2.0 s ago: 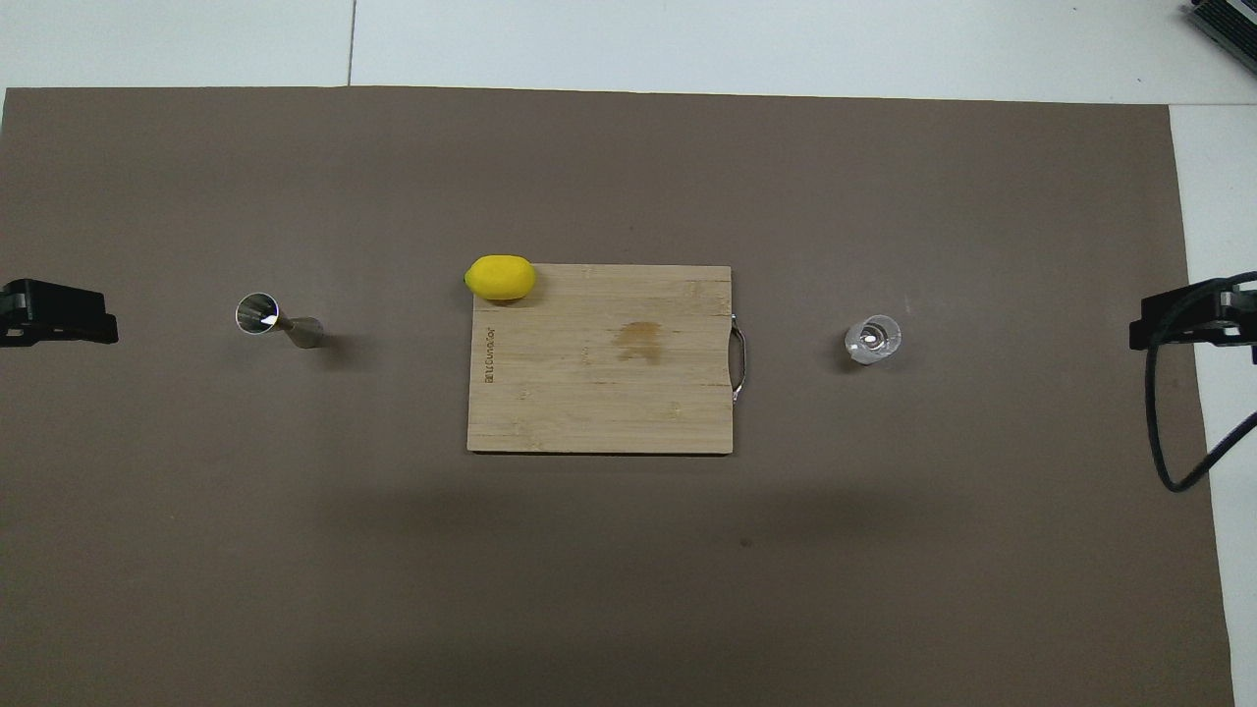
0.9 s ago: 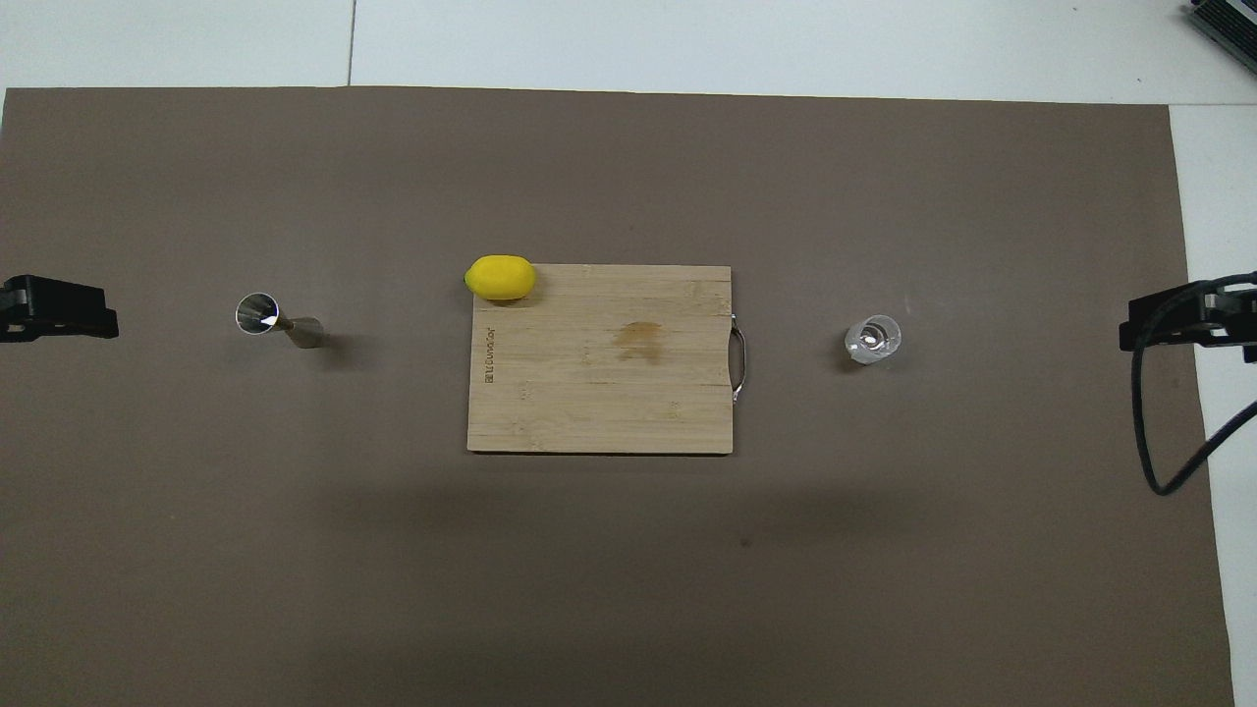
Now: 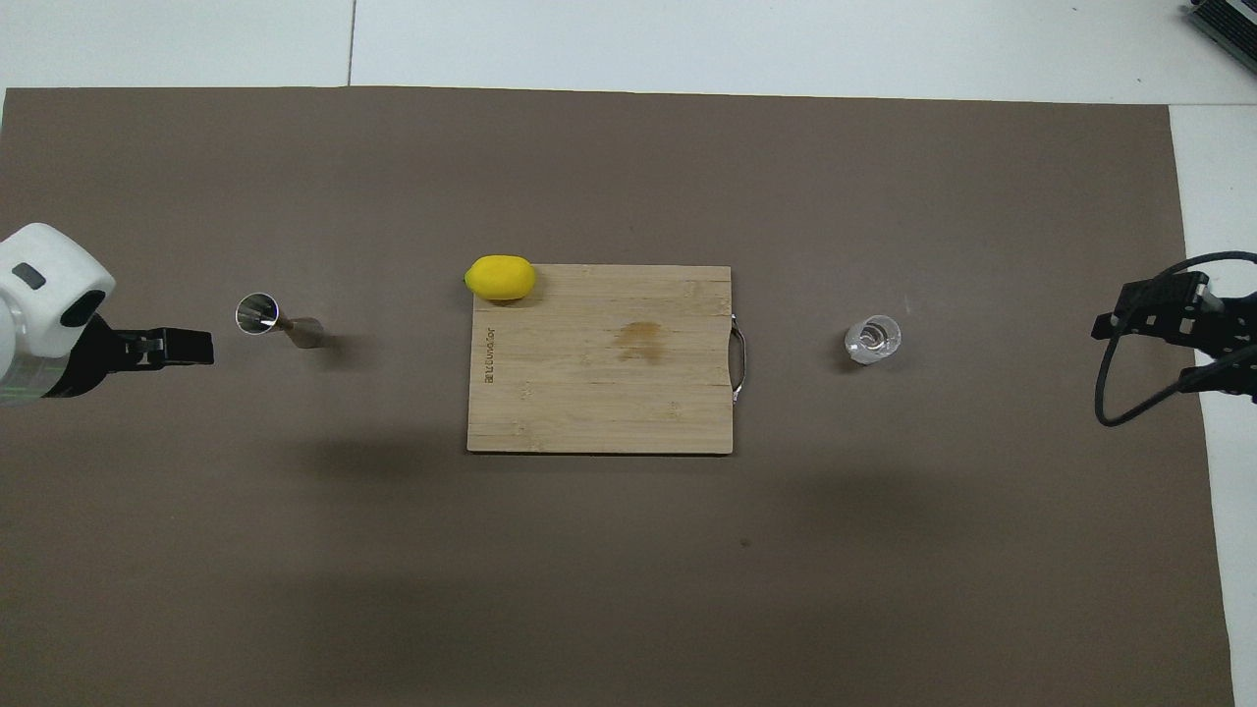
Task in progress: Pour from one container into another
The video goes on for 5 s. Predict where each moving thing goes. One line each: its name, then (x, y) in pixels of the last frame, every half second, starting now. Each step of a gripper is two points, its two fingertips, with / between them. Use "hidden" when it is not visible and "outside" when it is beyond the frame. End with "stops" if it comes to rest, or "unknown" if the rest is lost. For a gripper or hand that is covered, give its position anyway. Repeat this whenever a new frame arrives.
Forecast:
robot's left gripper: (204, 350)/(113, 359) (228, 363)/(138, 367) (226, 373)/(144, 369) (228, 372)/(179, 347) (190, 346)/(174, 304) (200, 335)/(194, 279) (181, 338)/(180, 275) (241, 363)/(243, 294) (251, 357)/(250, 286) (258, 344)/(252, 275) (262, 342)/(257, 274)
robot's right gripper: (1178, 378)/(1099, 328) (1073, 381)/(1041, 304) (1021, 385)/(1019, 304) (976, 382)/(980, 306) (945, 390)/(947, 318) (920, 382)/(924, 313) (897, 371)/(901, 304) (875, 369)/(878, 303) (872, 369)/(875, 305) (864, 360)/(866, 313) (859, 353)/(860, 318)

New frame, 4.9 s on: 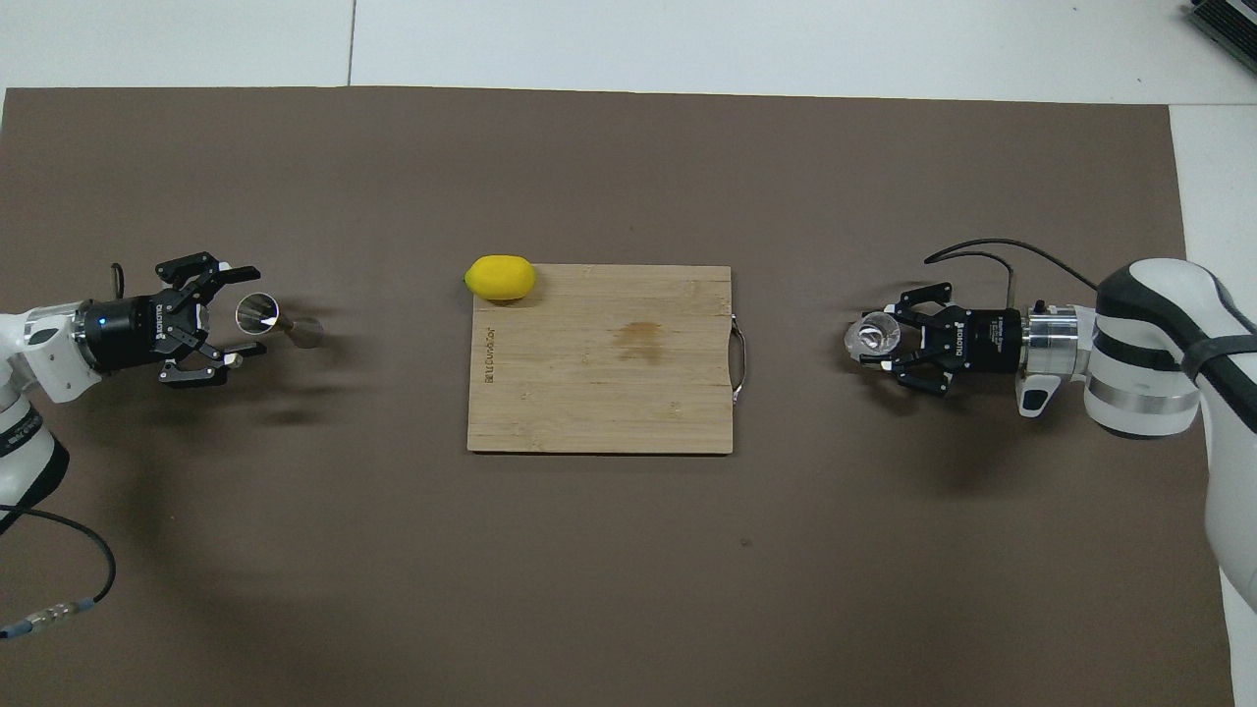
steel jigger: (277, 322) (277, 320) (279, 320) (312, 313) (390, 321) (465, 338) (536, 340) (606, 340) (588, 341) (574, 334) (573, 332)
small clear glass: (872, 338) (874, 332) (884, 315) (894, 293) (906, 275) (909, 275) (905, 280) (890, 285) (846, 280) (806, 281) (781, 283)
robot's left gripper: (262, 343)/(256, 273) (268, 332)/(264, 281) (271, 325)/(268, 287) (300, 320)/(300, 281) (380, 328)/(382, 286) (466, 348)/(466, 306) (583, 347)/(577, 306) (620, 347)/(610, 308) (599, 350)/(588, 311) (587, 344)/(575, 305) (587, 343)/(575, 304)
robot's right gripper: (859, 353)/(860, 318) (860, 350)/(862, 314) (868, 332)/(870, 296) (875, 312)/(879, 274) (887, 294)/(893, 253) (891, 296)/(896, 254) (891, 301)/(895, 259) (863, 308)/(865, 265) (823, 304)/(825, 261) (792, 306)/(794, 263) (777, 310)/(779, 267)

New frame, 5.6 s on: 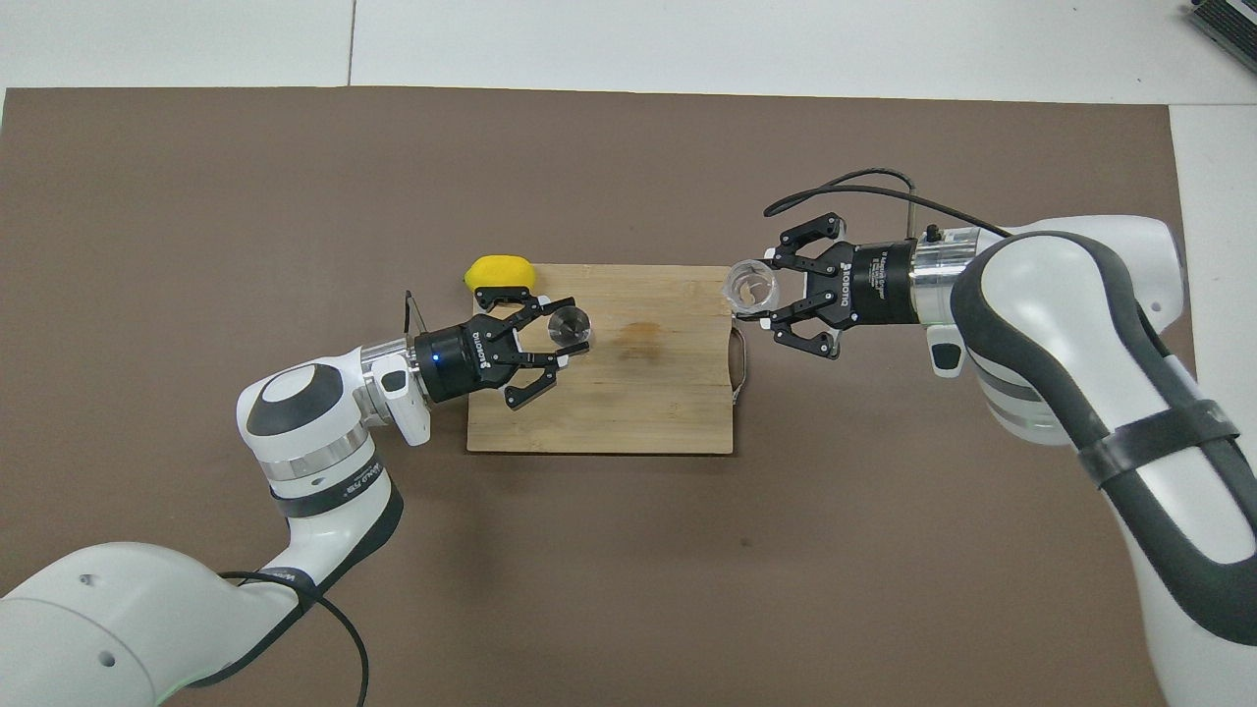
small clear glass: (750, 287) (729, 289) (694, 291) (671, 286) (648, 284) (631, 289) (618, 292) (611, 306) (598, 321) stops
robot's left gripper: (585, 339)/(573, 301) (583, 355)/(564, 298) (559, 351)/(534, 283) (501, 360)/(478, 294) (384, 387)/(367, 318) (289, 417)/(278, 343) (179, 414)/(179, 331) (80, 430)/(92, 340) (27, 424)/(50, 331) (15, 413)/(46, 311) (39, 428)/(54, 319)
robot's right gripper: (740, 313)/(743, 269) (713, 314)/(716, 270) (687, 316)/(691, 272) (656, 308)/(662, 262) (646, 306)/(651, 261) (630, 315)/(634, 270) (610, 324)/(613, 279) (614, 329)/(615, 285) (606, 343)/(603, 299) (612, 343)/(610, 299) (614, 337)/(613, 293)

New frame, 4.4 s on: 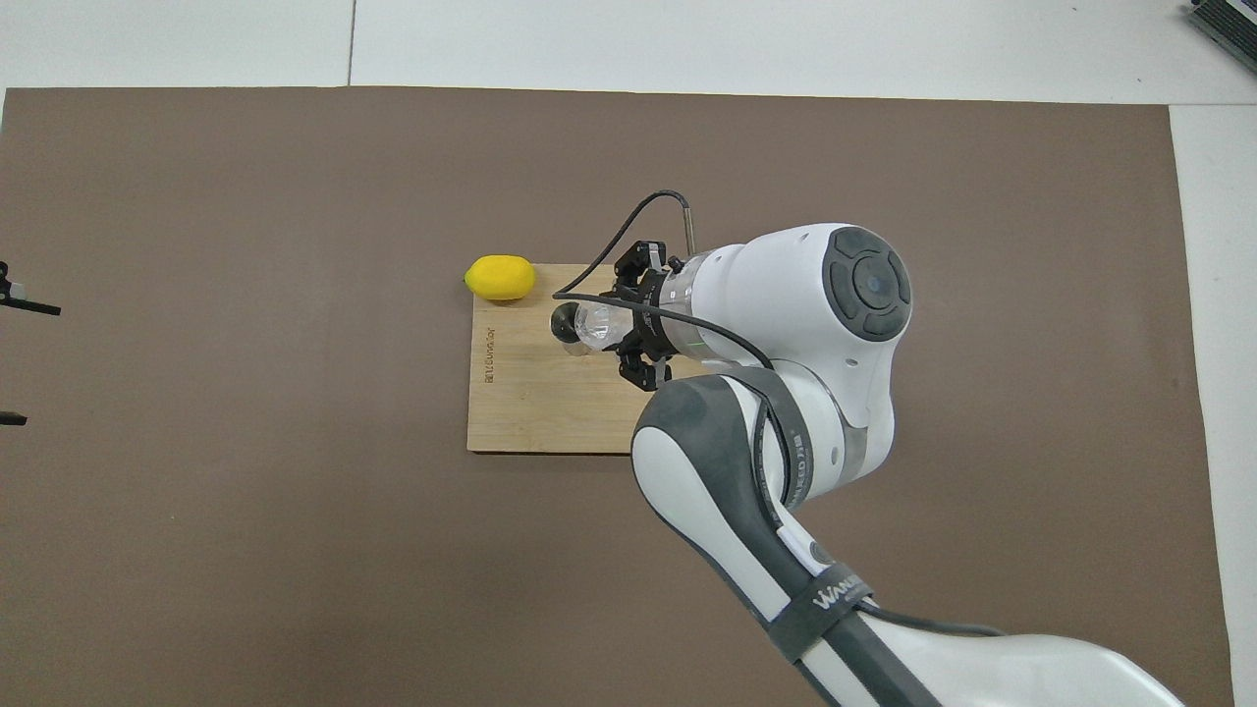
robot's left gripper: (13, 414)/(43, 313) (39, 423)/(61, 315) (41, 448)/(5, 347) (57, 457)/outside (54, 455)/outside (55, 449)/outside (45, 418)/outside (103, 361)/outside (134, 320)/(34, 317) (161, 300)/(67, 299) (169, 302)/(77, 305)

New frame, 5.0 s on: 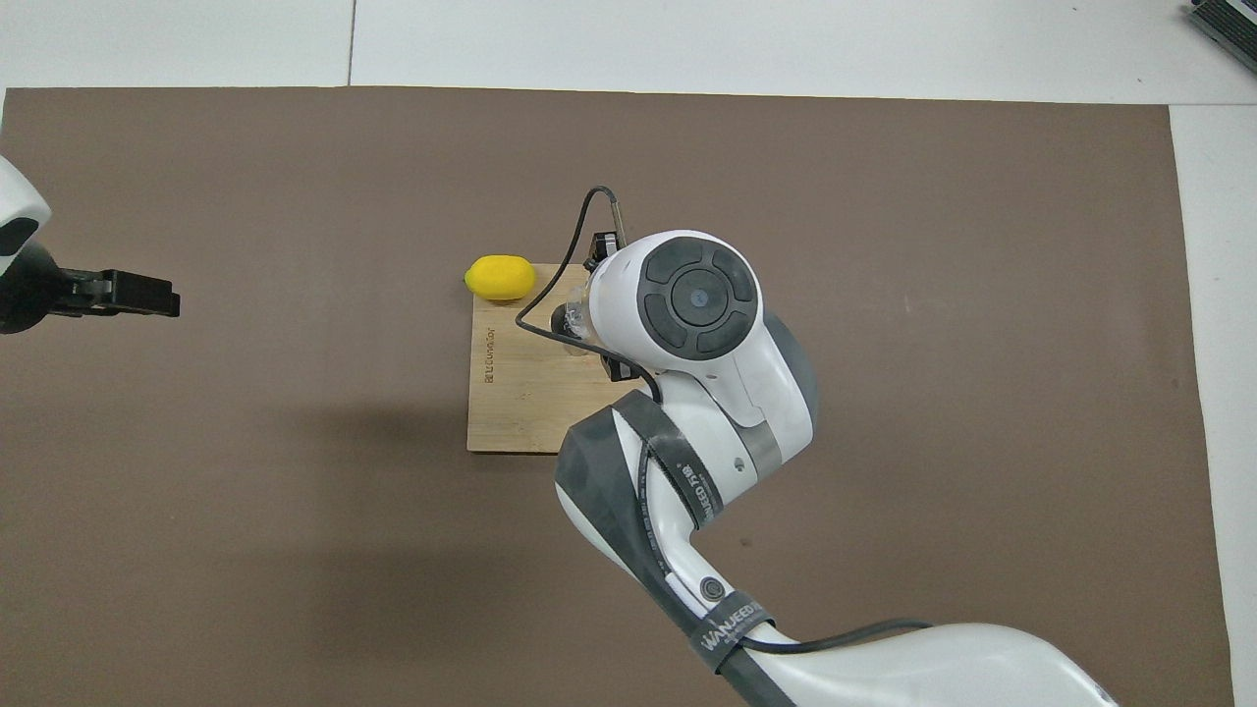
small clear glass: (589, 316) hidden hidden (578, 314) (611, 285) (688, 234) (752, 216) (842, 255) (881, 306) (863, 335) (857, 341)
robot's left gripper: (169, 302)/(77, 305) (163, 296)/(70, 307) (183, 289)/(90, 298) (181, 297)/(87, 307) (151, 318)/(52, 328) (124, 314)/(19, 326) (136, 312)/(28, 319) (140, 312)/(31, 319) (140, 311)/(31, 318) (132, 312)/(20, 318) (131, 312)/(20, 318)
robot's right gripper: (602, 327)/(597, 284) (602, 327)/(595, 284) (601, 328)/(593, 285) (588, 336)/(584, 293) (611, 309)/(614, 265) (679, 255)/(688, 213) (768, 247)/(776, 205) (862, 294)/(868, 254) (883, 325)/(889, 286) (843, 352)/(845, 314) (846, 358)/(848, 320)

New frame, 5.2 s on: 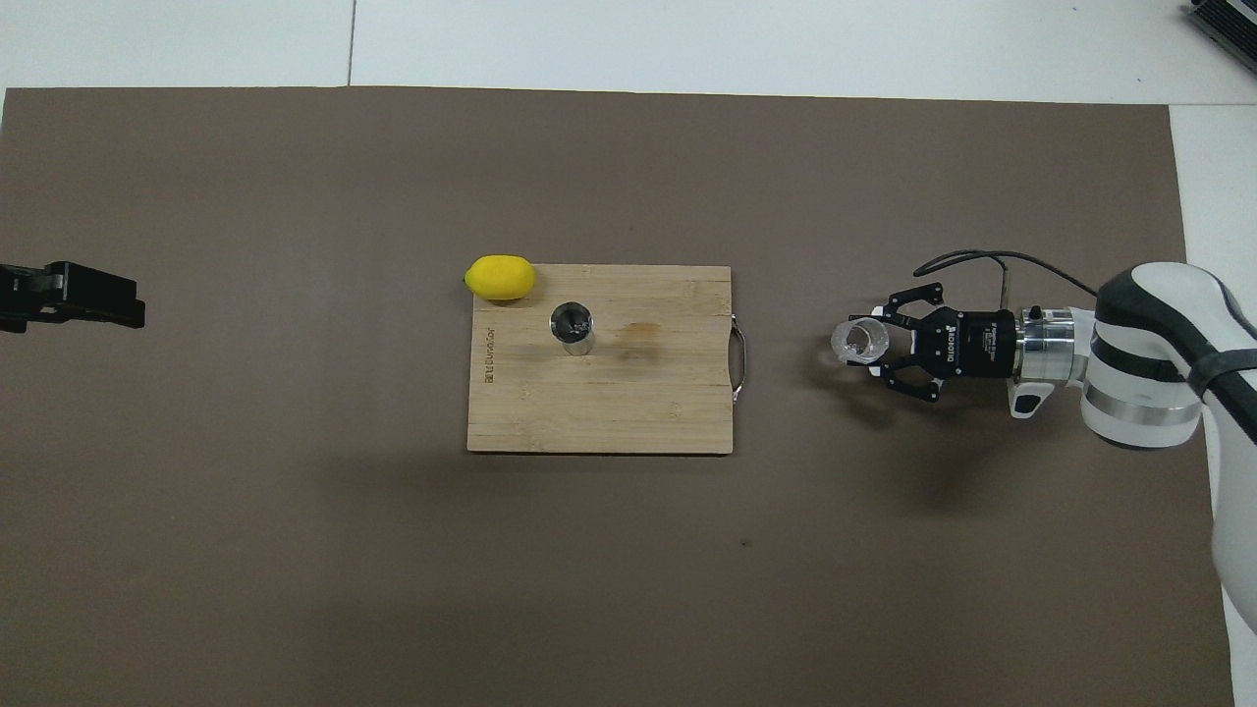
robot's right gripper: (855, 358)/(857, 321) (857, 364)/(859, 328) (854, 368)/(855, 332) (858, 376)/(859, 322) (871, 371)/(874, 301) (922, 377)/(913, 301) (978, 387)/(940, 319) (1058, 363)/(997, 309) (1119, 334)/(1035, 299) (1214, 338)/(1107, 315) outside/(1144, 357)

